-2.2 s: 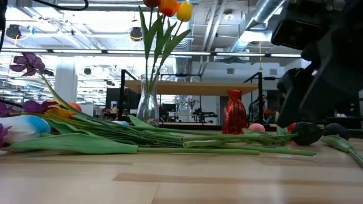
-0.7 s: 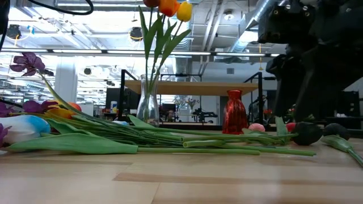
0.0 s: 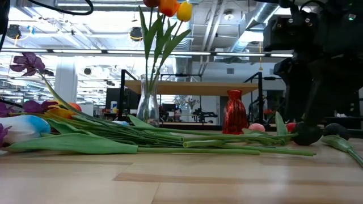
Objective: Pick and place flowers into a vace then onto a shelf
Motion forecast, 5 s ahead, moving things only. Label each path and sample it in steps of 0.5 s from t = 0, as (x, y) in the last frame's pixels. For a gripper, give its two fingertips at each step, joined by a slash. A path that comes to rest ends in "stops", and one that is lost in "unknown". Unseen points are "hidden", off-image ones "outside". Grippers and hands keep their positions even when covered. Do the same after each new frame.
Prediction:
black tulip with green stem: (235, 134) (235, 134) (235, 134) (238, 135) (239, 134) (241, 130) (247, 108) (241, 59) (231, 52) (235, 37) (233, 28)
robot's right gripper: (306, 125)/(288, 119) (303, 141)/(283, 130) (302, 146)/(283, 134) (297, 142)/(287, 136) (295, 140)/(295, 139) (297, 131)/(297, 131) (330, 101)/(330, 101) (331, 53)/(331, 53) (308, 60)/(308, 60) (317, 31)/(317, 31) (299, 28)/(299, 28)

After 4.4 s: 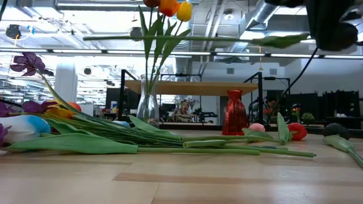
black tulip with green stem: (235, 39) (233, 30) (231, 20) (228, 13) (225, 9) (214, 18) (184, 32) hidden hidden hidden hidden
robot's left gripper: outside outside outside (213, 27)/(221, 14) (211, 35)/(219, 25) (211, 31)/(211, 30) (186, 47)/(186, 47) outside outside outside outside
robot's right gripper: (318, 38)/(318, 38) (303, 27)/(303, 27) (300, 28)/(300, 28) (313, 20)/(313, 20) (314, 18)/(314, 18) (302, 16)/(301, 16) (303, 8)/(277, 14) outside outside outside outside

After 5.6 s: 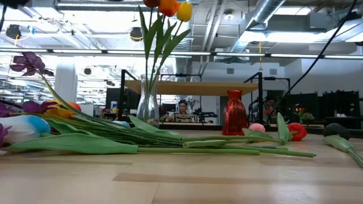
black tulip with green stem: hidden hidden hidden hidden hidden hidden (44, 3) (36, 4) (31, 6) (42, 11) (53, 16)

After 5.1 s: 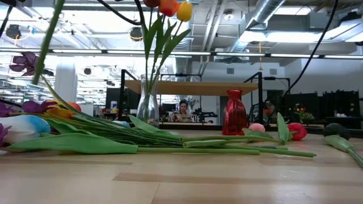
black tulip with green stem: (56, 17) (72, 18) (75, 18) (57, 12) (68, 6) (89, 4) (98, 6) (127, 9) (139, 13) (143, 20) (143, 24)
robot's left gripper: outside outside outside outside outside outside outside outside (145, 1)/(145, 1) (150, 9)/(150, 9) (151, 10)/(151, 10)

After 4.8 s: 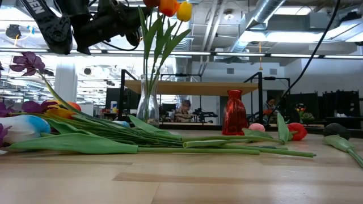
black tulip with green stem: (143, 24) (143, 24) (143, 24) (143, 24) (143, 27) (143, 39) (144, 56) (143, 69) stops
robot's left gripper: (151, 10)/(151, 10) (151, 11)/(151, 11) (150, 10)/(150, 10) (150, 9)/(150, 9) (152, 14)/(152, 14) (154, 18)/(154, 18) (157, 29)/(155, 23) (157, 39)/(151, 29) (143, 41)/(140, 34) (121, 50)/(123, 46) (108, 32)/(108, 24)

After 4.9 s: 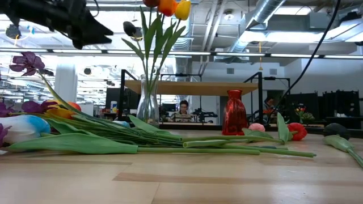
purple flower with long stem: (94, 118) (94, 118) (94, 118) (94, 118) (94, 118) (94, 118) (94, 118) (94, 118) (94, 118) (86, 120) (82, 122)
robot's left gripper: (111, 38)/(112, 32) outside outside (99, 15)/(91, 8) outside (74, 1)/outside stops
robot's right gripper: outside outside/(149, 11) (106, 63)/(120, 75) (121, 79)/(131, 83) (115, 73)/(127, 78) (136, 98)/(143, 99) (151, 114)/(155, 114) (158, 119)/(161, 118) (169, 133)/(171, 131) (164, 142)/(166, 139) (162, 148)/(165, 145)

